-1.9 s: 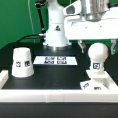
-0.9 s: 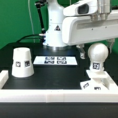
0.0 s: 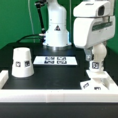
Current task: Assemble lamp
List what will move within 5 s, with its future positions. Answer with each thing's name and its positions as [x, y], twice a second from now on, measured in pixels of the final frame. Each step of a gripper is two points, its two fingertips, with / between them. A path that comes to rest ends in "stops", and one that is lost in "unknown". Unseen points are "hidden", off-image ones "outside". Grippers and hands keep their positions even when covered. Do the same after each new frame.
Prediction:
white lamp bulb: [97, 58] [97, 58] [96, 58] [96, 58] [97, 58] [97, 58] [97, 59] [99, 59] stops
gripper: [91, 59]/[100, 54] [91, 59]/[100, 55] [88, 57]/[105, 56] [86, 57]/[105, 57] [87, 56]/[105, 58] [91, 55]/[104, 60] [91, 55]/[106, 61] [90, 56]/[113, 57] [89, 58]/[112, 57] [90, 59]/[109, 56] [93, 60]/[105, 55]

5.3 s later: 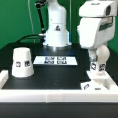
gripper: [94, 60]/[102, 55] [95, 60]/[99, 56] [92, 60]/[102, 56] [88, 59]/[105, 57] [86, 58]/[106, 58] [88, 56]/[106, 59] [93, 54]/[105, 60] [94, 54]/[110, 60] [91, 56]/[114, 59] [90, 57]/[113, 57] [90, 59]/[109, 56]

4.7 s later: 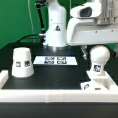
gripper: [89, 58]/[111, 56] [91, 60]/[107, 55] [94, 61]/[101, 55] [93, 61]/[99, 56] [90, 60]/[103, 57] [88, 58]/[106, 58] [88, 57]/[107, 59] [90, 56]/[107, 60] [94, 56]/[106, 61] [95, 55]/[109, 62] [90, 56]/[111, 60]

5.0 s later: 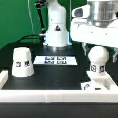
gripper: [90, 56]/[111, 60] [88, 57]/[111, 59] [88, 60]/[109, 58] [91, 61]/[105, 56] [97, 62]/[100, 55] [96, 62]/[98, 57] [91, 61]/[102, 57] [89, 59]/[107, 59] [88, 58]/[108, 60] [89, 57]/[107, 61] [92, 56]/[106, 61]

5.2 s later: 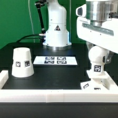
white lamp bulb: [98, 60] [97, 60] [95, 60] stops
gripper: [93, 56]/[105, 61] [95, 55]/[102, 61] [95, 55]/[104, 63] [94, 50]/[109, 56] [91, 48]/[109, 53] [88, 47]/[107, 50] [61, 45]/[81, 47] [60, 45]/[80, 47] [43, 43]/[62, 43] [29, 43]/[47, 44] [25, 44]/[43, 44]

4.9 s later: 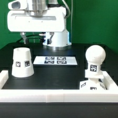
white lamp shade: [23, 63] [23, 63] [23, 63] [23, 63] [27, 60] [34, 55] [42, 49] [54, 41] [67, 33] [80, 26] [93, 21]
gripper: [27, 44]/[45, 44] [22, 46]/[40, 46] [21, 52]/[39, 52] [23, 54]/[39, 55] [30, 55]/[32, 55] [31, 55]/[32, 55] [50, 42]/[51, 42] [63, 33]/[64, 33] [69, 30]/[70, 30] [91, 13]/[93, 13] [106, 11]/[107, 11]

